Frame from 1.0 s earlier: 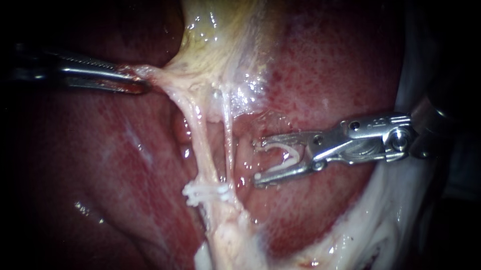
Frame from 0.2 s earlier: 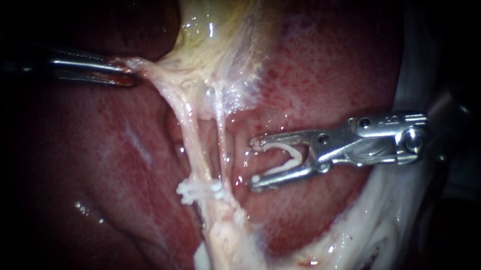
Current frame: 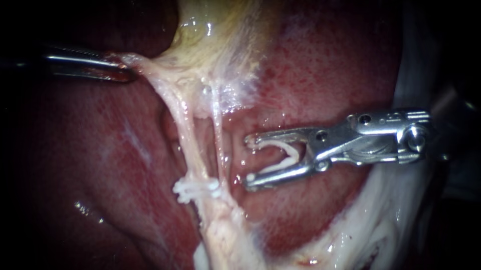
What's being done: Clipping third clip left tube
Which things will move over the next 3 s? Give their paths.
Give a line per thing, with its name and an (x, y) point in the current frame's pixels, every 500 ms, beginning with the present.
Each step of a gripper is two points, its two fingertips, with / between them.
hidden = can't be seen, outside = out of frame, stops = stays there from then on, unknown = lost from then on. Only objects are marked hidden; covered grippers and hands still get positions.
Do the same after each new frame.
white open surgical clip: (274, 157) (246, 153) (233, 155) (229, 153) (222, 153) (197, 155) (180, 155)
right gripper: (246, 140)/(244, 184) (220, 137)/(215, 179) (209, 139)/(202, 180) (205, 137)/(199, 176) (198, 138)/(192, 174) (170, 143)/(164, 178) (153, 138)/(147, 178)

